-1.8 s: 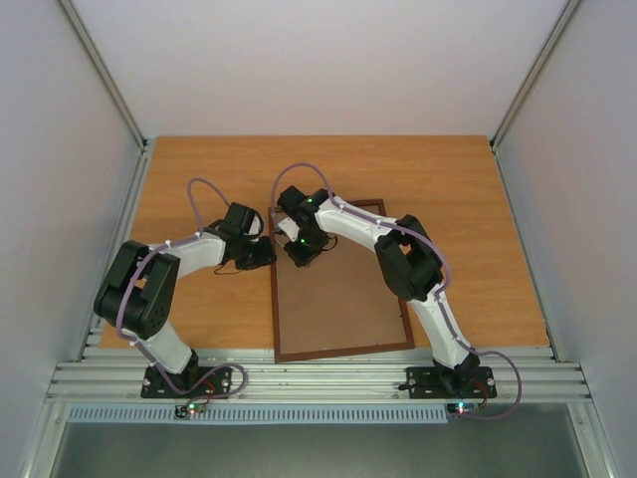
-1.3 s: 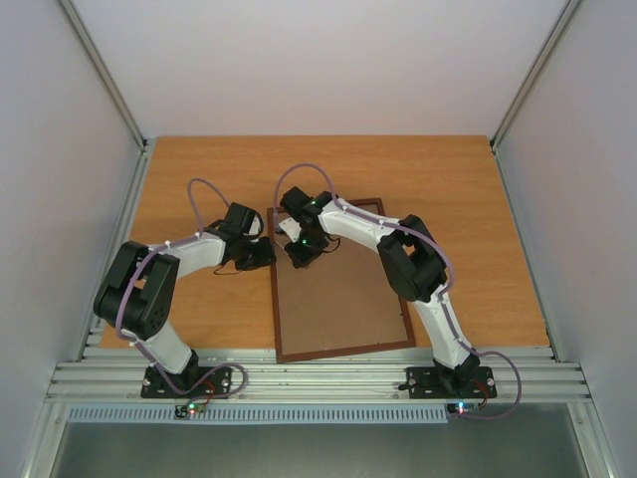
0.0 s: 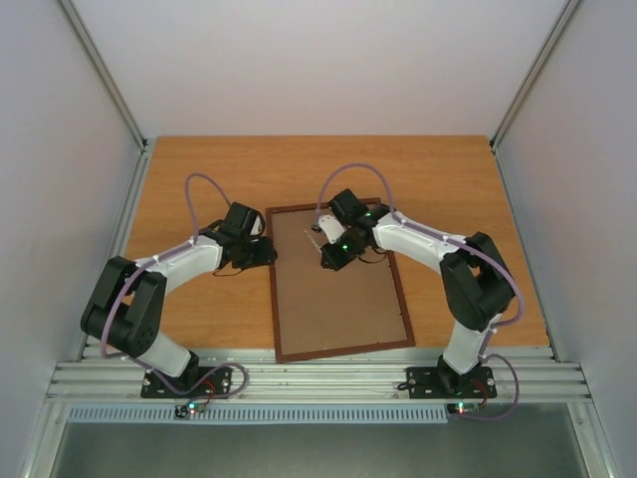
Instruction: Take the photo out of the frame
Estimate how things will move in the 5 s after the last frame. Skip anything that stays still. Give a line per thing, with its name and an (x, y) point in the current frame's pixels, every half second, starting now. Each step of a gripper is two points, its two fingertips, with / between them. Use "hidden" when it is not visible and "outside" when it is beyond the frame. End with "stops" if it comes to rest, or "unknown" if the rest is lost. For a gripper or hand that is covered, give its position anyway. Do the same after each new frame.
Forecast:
brown wooden picture frame: (334, 275) (334, 275) (334, 275) (318, 269) (318, 270) (323, 273) (323, 273) (324, 273) (329, 273) (339, 274) (345, 275)
small clear-handled screwdriver: (320, 251) (345, 254) (347, 250) (348, 249) (347, 248) (346, 248) (346, 249) (345, 250) stops
robot's left gripper: (263, 255)/(278, 253) (267, 252)/(281, 249) (272, 255)/(278, 254) (251, 263)/(255, 261) (250, 291)/(253, 287) (249, 285)/(266, 272) (215, 256)/(242, 249) (226, 250)/(249, 246) (236, 252)/(246, 250) (250, 271)/(260, 269) (253, 280)/(263, 278)
robot's right gripper: (322, 266)/(324, 263) (347, 268)/(349, 265) (348, 263)/(350, 260) (348, 261)/(351, 258) (347, 261)/(349, 257) (345, 262)/(348, 258) (344, 263)/(347, 259) (344, 264)/(347, 261) stops

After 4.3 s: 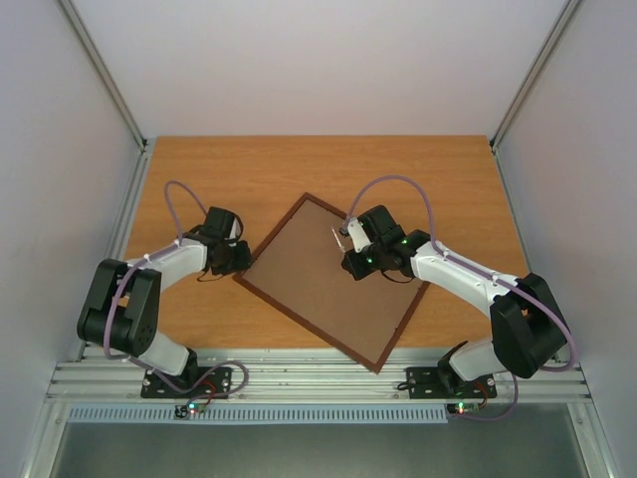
brown wooden picture frame: (335, 274) (345, 275) (342, 277) (338, 279) (338, 279) (338, 279) (339, 275) (339, 263) (338, 246) (348, 261) (349, 263)
small clear-handled screwdriver: (343, 252) (342, 253) (337, 260) (329, 267) (326, 271) (329, 274) (330, 275) (329, 276) (325, 278) (320, 288) (308, 289)
robot's left gripper: (244, 262)/(252, 260) (252, 279)/(263, 277) (252, 285)/(258, 284) (249, 290)/(255, 289) (243, 294)/(254, 291) (247, 289)/(261, 288) (248, 285)/(257, 285) (239, 278)/(244, 277) (262, 285)/(266, 285) (260, 296)/(273, 295) (270, 279)/(283, 274)
robot's right gripper: (343, 266)/(346, 262) (341, 267)/(344, 264) (340, 270)/(342, 267) (331, 284)/(332, 280) (330, 286)/(331, 282) (335, 290)/(336, 286) (336, 291)/(337, 287) (335, 290)/(337, 286) (332, 294)/(334, 290) (329, 303)/(330, 298) (315, 301)/(316, 296)

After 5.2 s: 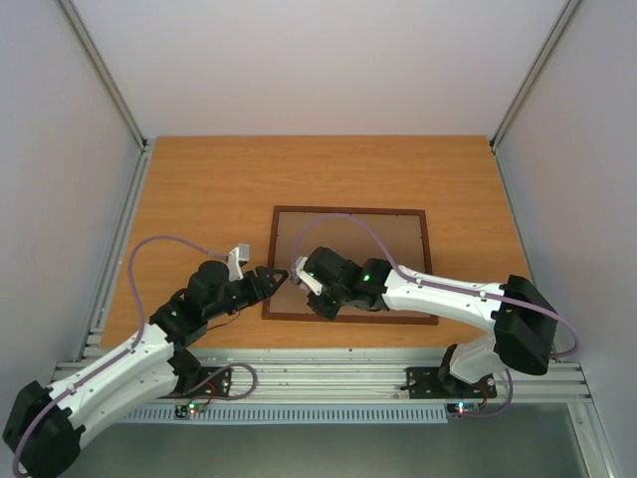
robot's left gripper: (277, 277)/(288, 272) (289, 267)/(291, 266) (286, 268)/(286, 268) (281, 264)/(281, 263) (283, 264)/(283, 263) (283, 264)/(283, 264) (274, 271)/(277, 267) (241, 271)/(256, 266) (257, 284)/(268, 279) (264, 286)/(271, 283) (266, 285)/(271, 283)
robot's right gripper: (312, 300)/(313, 295) (302, 295)/(303, 290) (301, 298)/(303, 287) (297, 297)/(300, 286) (295, 292)/(297, 283) (296, 290)/(297, 284) (305, 291)/(307, 286) (313, 292)/(314, 288) (311, 295)/(310, 290) stops

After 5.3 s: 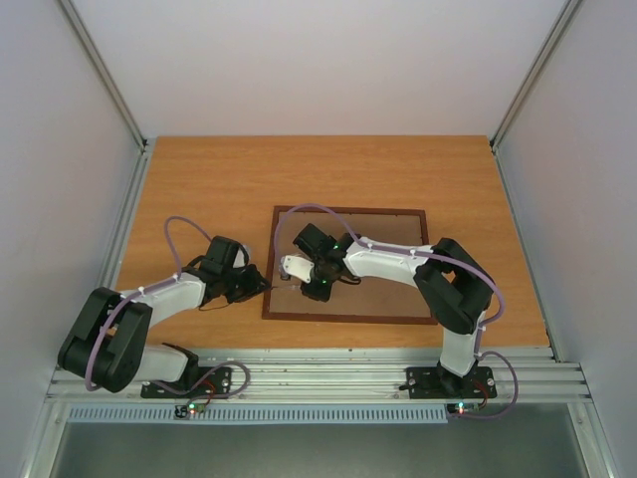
small clear-handled screwdriver: (295, 288) (296, 288) (296, 290) (294, 288) (290, 286) (282, 286) (284, 285) (312, 282) (315, 276) stops
robot's left gripper: (267, 285)/(271, 283) (267, 284)/(271, 283) (267, 284)/(271, 283) (267, 284)/(271, 283) (268, 284)/(270, 283) (271, 287)/(273, 286) (269, 291)/(272, 290) (262, 283)/(275, 279) (262, 285)/(283, 286) (266, 290)/(281, 293) (270, 290)/(278, 291)
robot's right gripper: (305, 294)/(304, 290) (307, 296)/(306, 292) (306, 297)/(306, 292) (305, 296)/(304, 292) (295, 295)/(295, 290) (284, 292)/(285, 287) (274, 295)/(274, 290) (310, 285)/(310, 281) (314, 280)/(315, 275) stops

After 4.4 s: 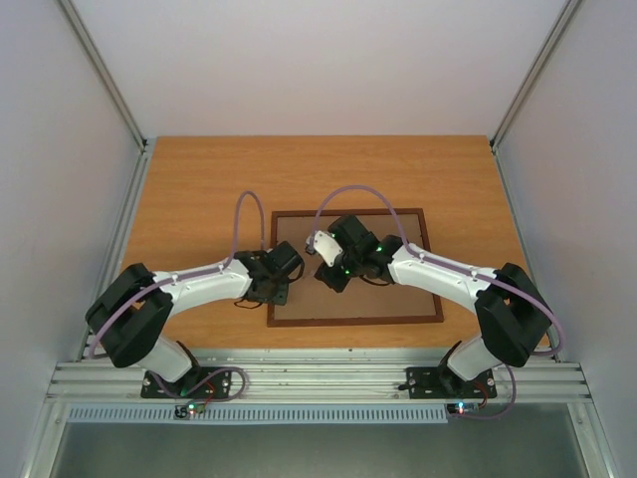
small clear-handled screwdriver: (317, 273) (317, 273) (317, 273) (316, 273) (315, 273) (310, 268) (298, 260) (286, 257) (283, 261) stops
robot's left gripper: (266, 289)/(282, 292) (269, 290)/(279, 292) (267, 290)/(280, 292) (271, 292)/(279, 293) (268, 294)/(279, 295) (256, 281)/(277, 278) (260, 270)/(276, 258) (264, 256)/(269, 243) (266, 240)/(266, 240) (269, 242)/(269, 242) (268, 246)/(269, 244)
robot's right gripper: (317, 276)/(318, 272) (316, 276)/(317, 272) (315, 277)/(316, 272) (315, 277)/(316, 273) (315, 278)/(316, 273) (310, 272)/(311, 268) (295, 263)/(296, 259) (283, 264)/(285, 259) (283, 271)/(284, 266) stops

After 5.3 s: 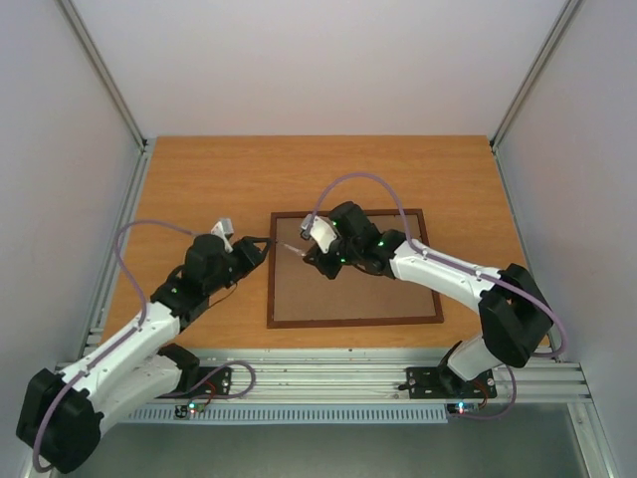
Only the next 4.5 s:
brown wooden picture frame: (351, 266) (351, 266) (351, 266) (349, 271) (349, 297) stops
small clear-handled screwdriver: (300, 252) (314, 260) (324, 264) (324, 265) (317, 270) (306, 273) (297, 274) stops
robot's left gripper: (260, 246)/(270, 238) (255, 258)/(278, 254) (264, 256)/(278, 257) (270, 263)/(274, 263) (269, 285)/(273, 285) (260, 283)/(269, 282) (264, 280)/(271, 279) stops
robot's right gripper: (305, 260)/(306, 255) (324, 271)/(325, 266) (325, 269)/(326, 265) (326, 271)/(327, 267) (321, 278)/(321, 273) (309, 279)/(309, 275) (301, 277)/(302, 274) stops

